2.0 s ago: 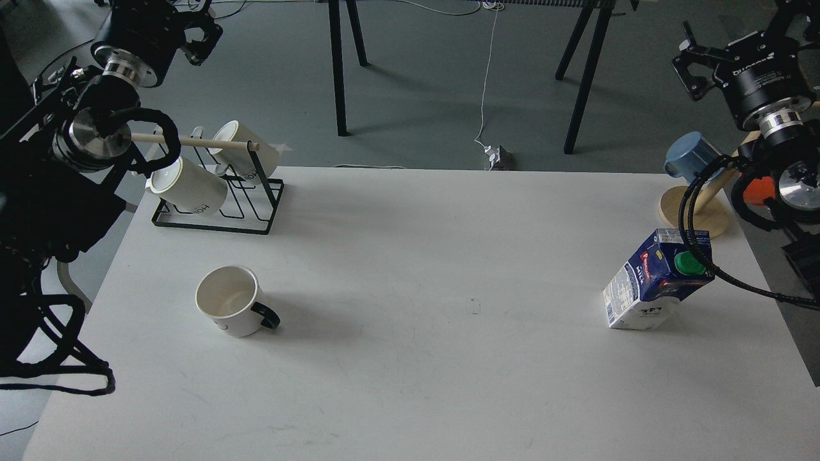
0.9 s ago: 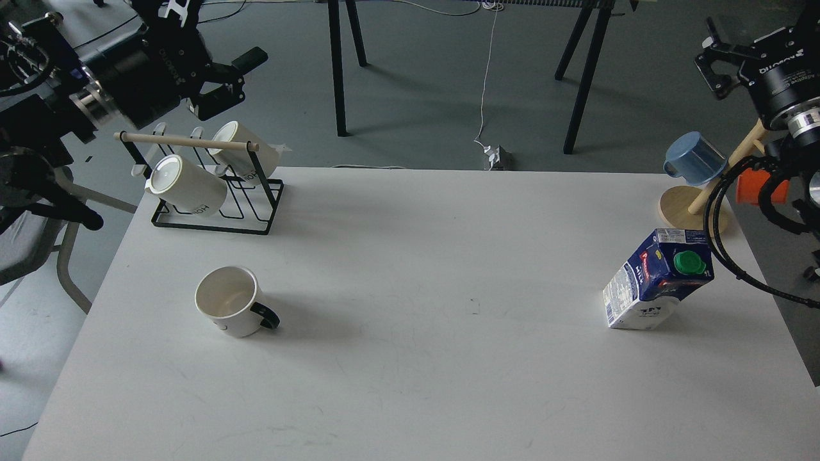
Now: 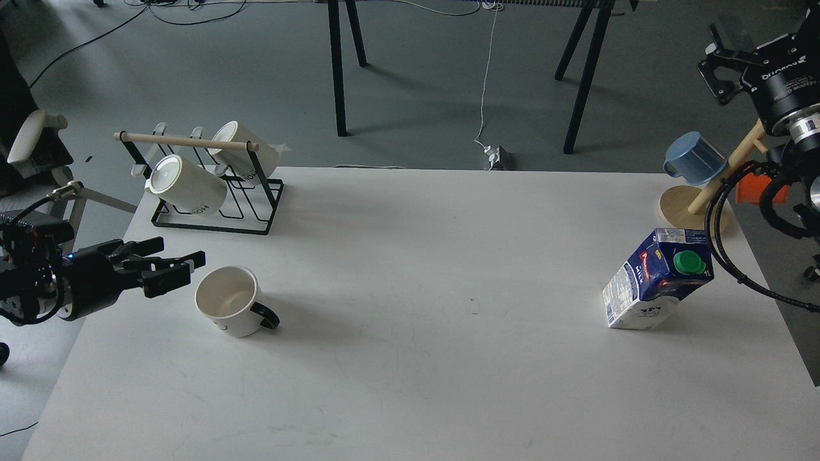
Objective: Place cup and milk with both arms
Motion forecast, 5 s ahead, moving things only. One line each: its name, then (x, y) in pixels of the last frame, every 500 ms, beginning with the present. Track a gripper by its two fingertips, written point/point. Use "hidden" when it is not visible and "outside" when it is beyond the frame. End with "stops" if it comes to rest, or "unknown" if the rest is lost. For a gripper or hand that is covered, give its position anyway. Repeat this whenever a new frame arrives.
white mug with black handle: (234, 302) (234, 302) (234, 302) (248, 285) (268, 260) (390, 279) (463, 342) (477, 354) stops
robot's left gripper: (197, 258)/(158, 248) (207, 271)/(173, 262) (211, 284)/(197, 278) (210, 285)/(209, 285) (241, 243)/(240, 242) (373, 252)/(373, 251) (454, 316)/(452, 314) (471, 333)/(455, 315) (439, 237)/(413, 218) outside/(282, 18) outside
robot's right gripper: outside/(711, 33) outside/(711, 34) outside/(711, 34) outside/(711, 38) outside/(714, 38) outside/(759, 29) outside/(783, 26) outside/(781, 32) outside outside/(802, 83) outside/(781, 223)

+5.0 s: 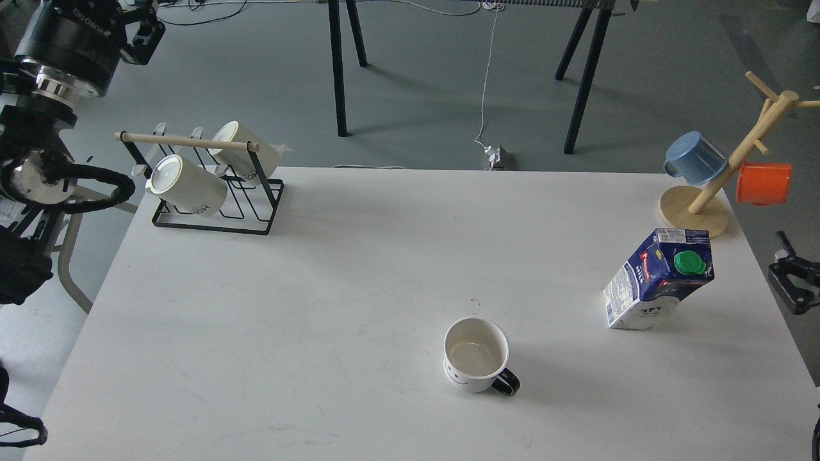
blue and white milk carton with green cap: (656, 280) (656, 280) (656, 280) (657, 280) (657, 280) (659, 277) (620, 277) (528, 297) (507, 304) stops
robot's right gripper: outside/(781, 235) (755, 309)/(686, 317) (711, 309)/(648, 317) (692, 300)/(630, 308) (695, 284)/(633, 290) (680, 270)/(647, 274) (643, 267)/(610, 273) (543, 293)/(513, 304) (516, 301)/(486, 314) (531, 306)/(479, 330) (532, 316)/(479, 339)

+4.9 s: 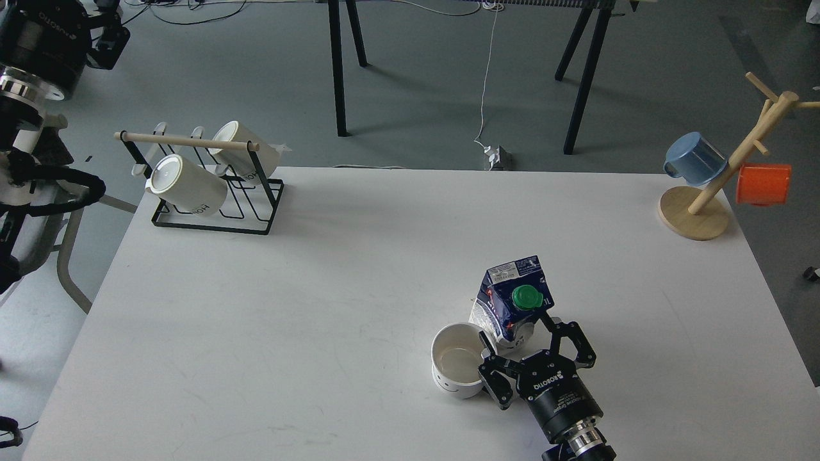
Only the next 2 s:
robot's left gripper: outside outside outside outside (133, 7)/(185, 60)
robot's right gripper: (533, 313)/(480, 336) (557, 347)/(503, 371) (706, 294)/(641, 319) (813, 80)/(721, 119) outside/(739, 27)

